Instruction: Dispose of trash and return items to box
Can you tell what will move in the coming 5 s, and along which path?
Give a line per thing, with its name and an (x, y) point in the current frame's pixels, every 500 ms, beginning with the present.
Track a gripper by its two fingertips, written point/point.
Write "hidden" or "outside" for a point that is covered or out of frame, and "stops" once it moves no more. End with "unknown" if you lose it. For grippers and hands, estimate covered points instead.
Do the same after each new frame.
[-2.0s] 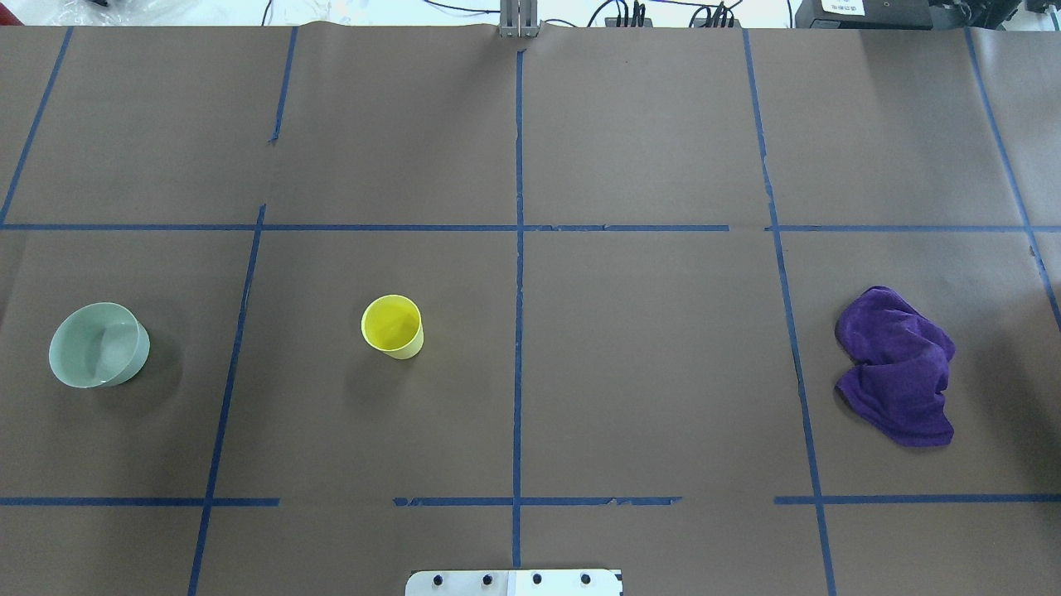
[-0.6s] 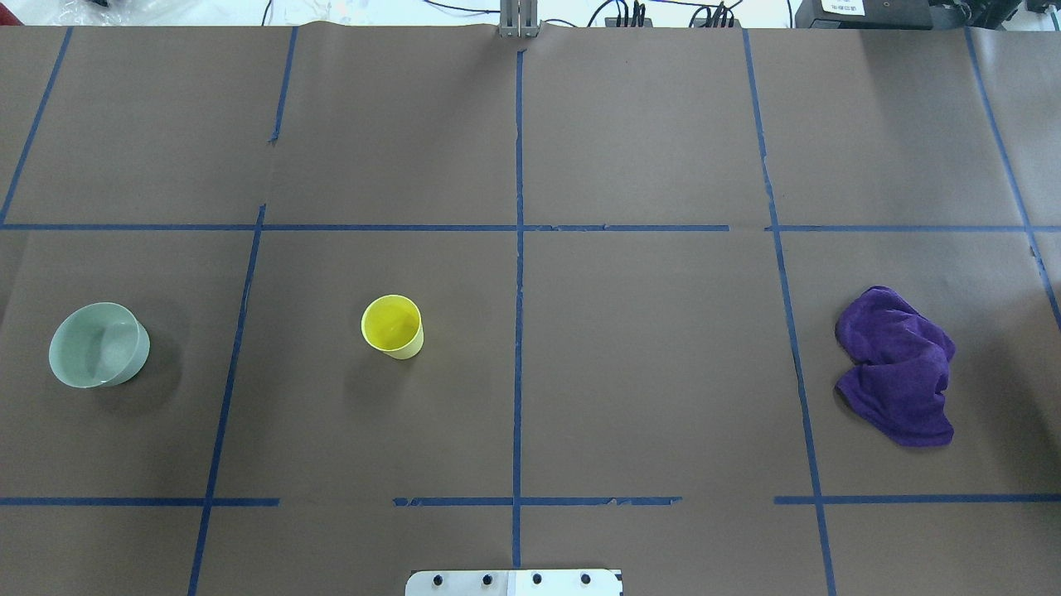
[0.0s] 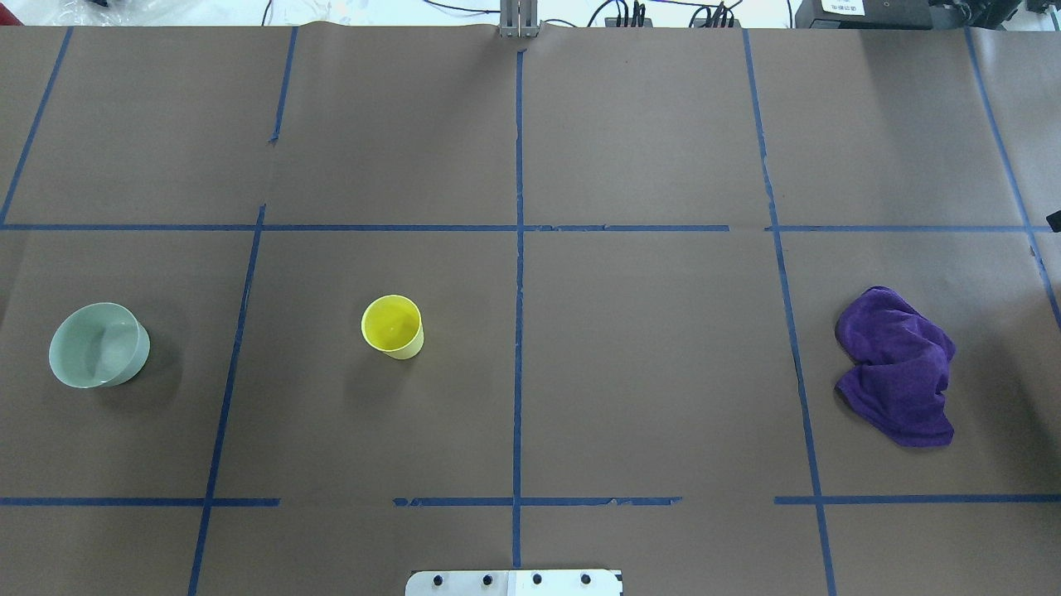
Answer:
yellow cup: (393, 326) (393, 326) (393, 326) (393, 326) (393, 326) (393, 326) (391, 316) (354, 271) (234, 200) hidden hidden
robot's left gripper: outside (83, 240)/(140, 246) (283, 299)/(347, 292) (330, 320)/(395, 314) (335, 330)/(395, 325) (353, 342)/(392, 340) (373, 343)/(382, 343) (347, 271)/(349, 270) (129, 194)/(132, 195) outside outside
robot's right gripper: (1058, 232)/outside (1048, 235)/outside (1047, 235)/outside (1044, 236)/outside (1042, 238)/outside (1040, 240)/outside (1039, 241)/outside (1037, 240)/outside (1032, 242)/outside stops

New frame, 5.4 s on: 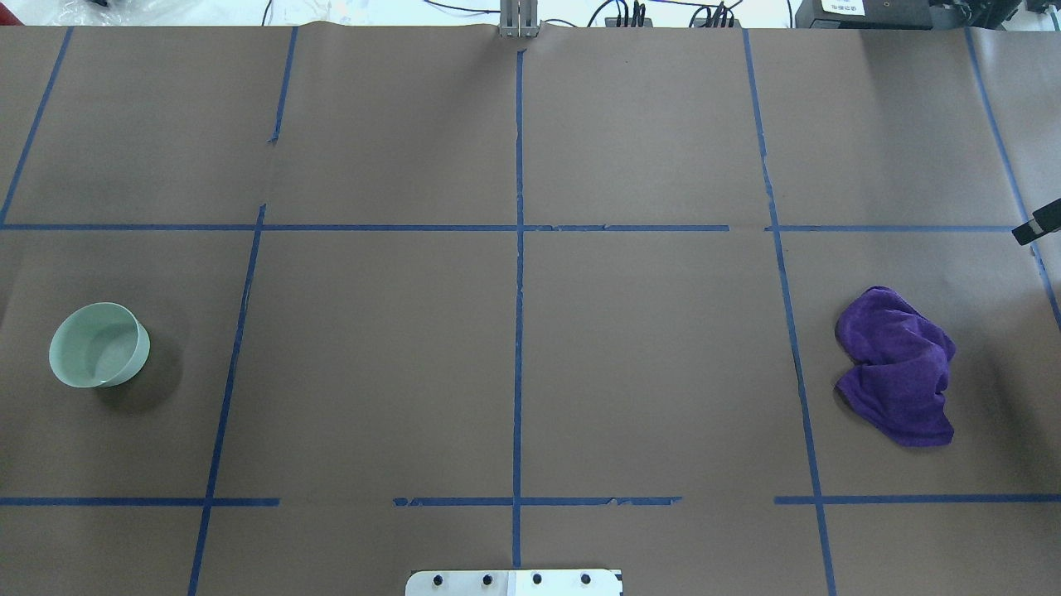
robot's left gripper: outside outside outside outside outside outside outside/(11, 207) (36, 223)/(87, 228) (56, 233)/(109, 240) (51, 240)/(105, 246) (7, 257)/(68, 262)
robot's right gripper: (1023, 245)/outside (1013, 250)/(1059, 236) (1003, 254)/(1050, 239) (973, 256)/(1024, 246) (909, 306)/(972, 306) (893, 354)/(957, 361) (889, 376)/(943, 382) (925, 348)/(927, 349) outside outside outside

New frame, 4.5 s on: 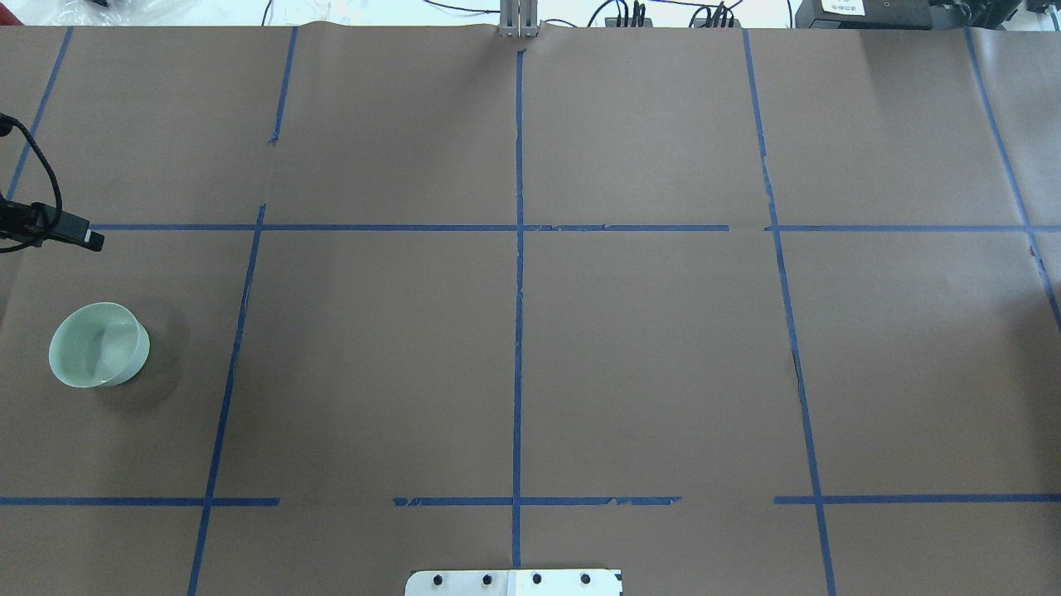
pale green bowl: (100, 344) (100, 344) (100, 344) (100, 344) (80, 327) (48, 299) (2, 262) hidden hidden hidden hidden
robot's left gripper: (49, 241)/(103, 246) (4, 260)/(65, 265) (14, 310)/(72, 319) (42, 340)/(95, 351) (73, 353)/(88, 356) (92, 339)/(95, 339) outside outside outside outside outside

